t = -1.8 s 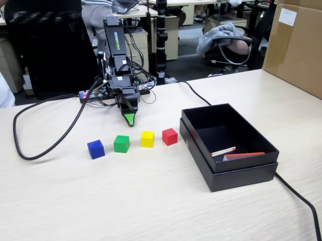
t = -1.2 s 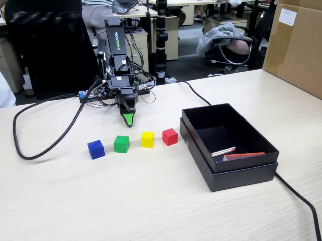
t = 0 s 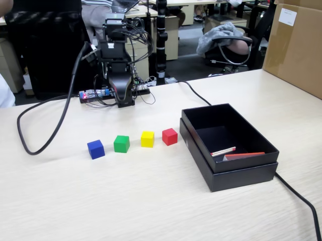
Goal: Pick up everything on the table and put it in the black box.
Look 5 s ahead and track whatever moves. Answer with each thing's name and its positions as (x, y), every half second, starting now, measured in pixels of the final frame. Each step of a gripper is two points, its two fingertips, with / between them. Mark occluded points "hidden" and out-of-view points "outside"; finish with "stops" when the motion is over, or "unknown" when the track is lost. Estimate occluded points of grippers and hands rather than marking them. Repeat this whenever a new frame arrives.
blue cube: (96, 150) (96, 150) (96, 149) (96, 149) (96, 149) (122, 129) (183, 116) (213, 131) (213, 136) stops
black robot gripper: (122, 104)/(122, 102) (100, 112)/(96, 122) (99, 125)/(95, 135) (97, 137)/(93, 148) (96, 149)/(92, 161) (118, 131)/(119, 138) (176, 119)/(184, 124) (207, 129)/(217, 134) (203, 113)/(216, 112) (164, 114)/(171, 117) (126, 123)/(124, 133)

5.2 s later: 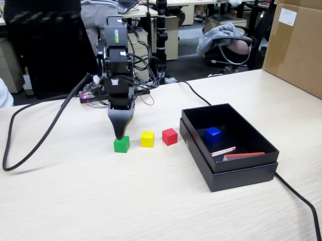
green cube: (122, 144) (122, 144) (121, 146) (162, 110) (199, 117) (206, 132) (203, 138) (199, 142) stops
black robot gripper: (123, 129)/(119, 140) (121, 143)/(115, 158) (121, 145)/(118, 156) (158, 115)/(164, 118) (193, 120)/(203, 124) (201, 131)/(211, 138) (185, 122)/(196, 126) (166, 108)/(177, 108) (152, 120)/(157, 127) (146, 134)/(147, 144) (146, 140)/(147, 150)

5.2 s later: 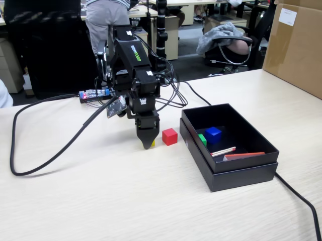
yellow cube: (148, 139) (169, 105) (188, 114) (207, 122) (215, 126) stops
red cube: (170, 137) (170, 137) (170, 137) (170, 137) (170, 137) (170, 137) (170, 137) (170, 136) (184, 105) (202, 112) (208, 118)
black robot gripper: (146, 140)/(147, 149) (163, 108)/(171, 112) (178, 110)/(189, 113) (194, 112)/(208, 113) (191, 117)/(205, 121) (176, 124)/(189, 133) (160, 131)/(172, 145) (164, 135)/(170, 145) (176, 111)/(183, 113) (194, 119)/(203, 121) (201, 124)/(210, 128)

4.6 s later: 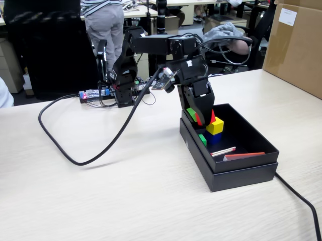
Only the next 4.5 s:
red cube: (205, 116) (209, 119) (208, 123) (207, 128) stops
black robot gripper: (198, 122)/(207, 126) (202, 124)/(211, 129) (195, 121)/(207, 125) (189, 118)/(204, 121) (170, 116)/(182, 115) (143, 114)/(148, 109) (130, 120)/(132, 112) (129, 125)/(131, 118) (129, 126)/(131, 122) (129, 127)/(131, 125)

